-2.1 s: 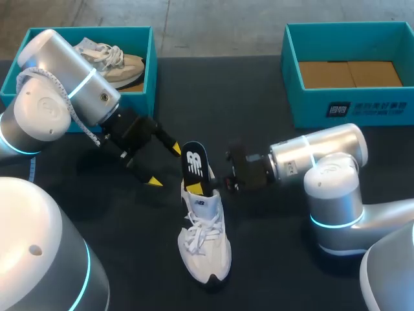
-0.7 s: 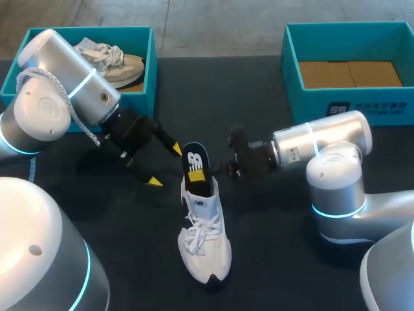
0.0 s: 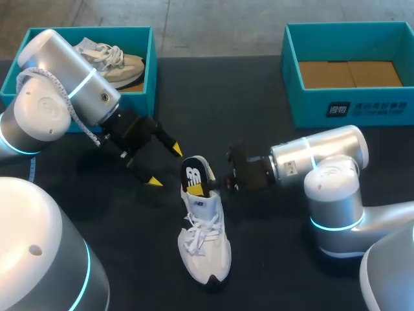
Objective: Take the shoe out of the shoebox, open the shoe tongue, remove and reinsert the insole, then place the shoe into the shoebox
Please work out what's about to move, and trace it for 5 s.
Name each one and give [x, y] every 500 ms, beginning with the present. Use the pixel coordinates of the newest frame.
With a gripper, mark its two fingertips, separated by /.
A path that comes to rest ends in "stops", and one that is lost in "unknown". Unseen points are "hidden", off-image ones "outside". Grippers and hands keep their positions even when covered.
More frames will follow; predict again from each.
black insole: [200, 209] [201, 209] [201, 209] [202, 216] [202, 217] [202, 218] [202, 219] [202, 219] [208, 217] stops
robot's right gripper: [188, 193]/[188, 192] [187, 186]/[189, 183] [188, 179]/[188, 178] [189, 188]/[189, 188] [187, 189]/[188, 187] [188, 179]/[189, 176] [189, 183]/[189, 182] [187, 184]/[188, 182] [184, 175]/[188, 168] [187, 174]/[191, 168] [192, 170]/[198, 163]

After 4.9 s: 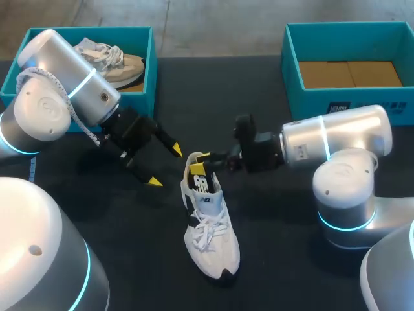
robot's left gripper: [178, 158]/[161, 184] [178, 158]/[161, 184] [177, 154]/[160, 180] [158, 142]/[137, 165] [150, 139]/[128, 161] [139, 138]/[117, 160] [115, 135]/[91, 155] [100, 130]/[76, 150] [92, 127]/[69, 147] stops
robot's right gripper: [191, 170]/[196, 163] [197, 167]/[204, 162] [199, 163]/[199, 163] [198, 168]/[198, 168] [196, 172]/[196, 172] [197, 173]/[197, 173] [193, 174]/[193, 174] [190, 176]/[190, 176] [194, 176]/[194, 176] [197, 174]/[197, 174] [200, 175]/[200, 175]

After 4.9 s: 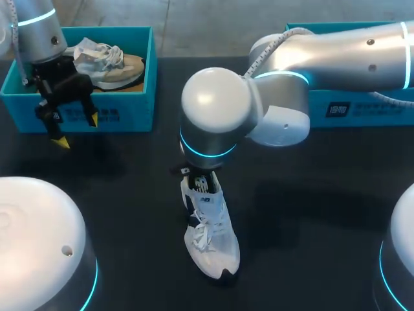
robot's right gripper: [199, 175]/[199, 175] [202, 175]/[202, 175] [203, 181]/[203, 181] [199, 182]/[202, 181] [200, 178]/[205, 176] [202, 181]/[205, 179] [198, 180]/[201, 179] [203, 179]/[203, 179] [207, 183]/[207, 183] [204, 186]/[204, 186] [206, 179]/[206, 179]

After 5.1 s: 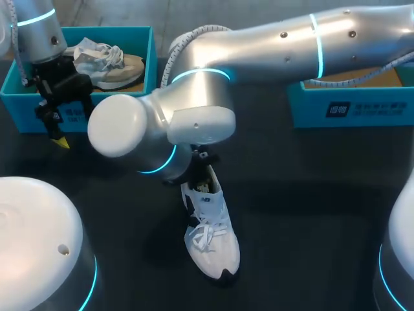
robot's right gripper: [206, 179]/[206, 179] [203, 186]/[203, 186] [202, 179]/[202, 179] [209, 176]/[209, 176] [210, 189]/[210, 189] [203, 195]/[209, 194] [197, 197]/[217, 193] [193, 203]/[220, 198] [189, 207]/[225, 201] [191, 210]/[228, 204] [187, 217]/[225, 210]

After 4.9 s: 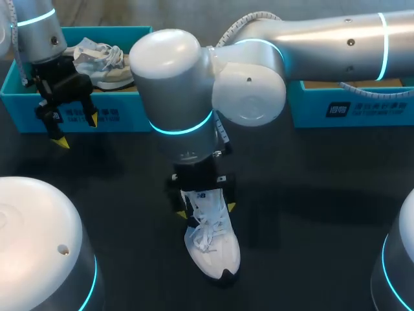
robot's right gripper: [188, 216]/[226, 210] [193, 215]/[213, 210] [197, 218]/[213, 213] [203, 207]/[214, 204] [202, 199]/[212, 198] [202, 198]/[213, 195] [195, 196]/[207, 193] [194, 191]/[207, 184] [193, 194]/[212, 172] [198, 200]/[209, 167] [200, 189]/[200, 153]

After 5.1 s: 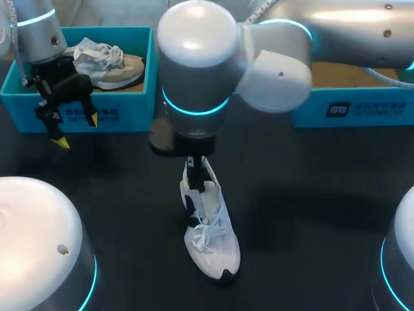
white sneaker: [209, 220] [209, 220] [209, 220] [209, 220] [209, 220] [213, 216] [218, 213] [229, 187] [242, 152] [245, 148] [254, 132]
black insole: [208, 222] [208, 222] [208, 222] [208, 222] [208, 222] [212, 218] [217, 216] [229, 190] [242, 154] [245, 151] [255, 134]
robot's right gripper: [197, 187]/[196, 151] [192, 175]/[187, 143] [197, 173]/[191, 142] [199, 176]/[193, 147] [199, 178]/[194, 151] [198, 169]/[196, 161] [202, 164]/[202, 161] [224, 138]/[224, 135] [247, 102]/[248, 98] [250, 99]/[250, 95] [262, 82]/[262, 78]

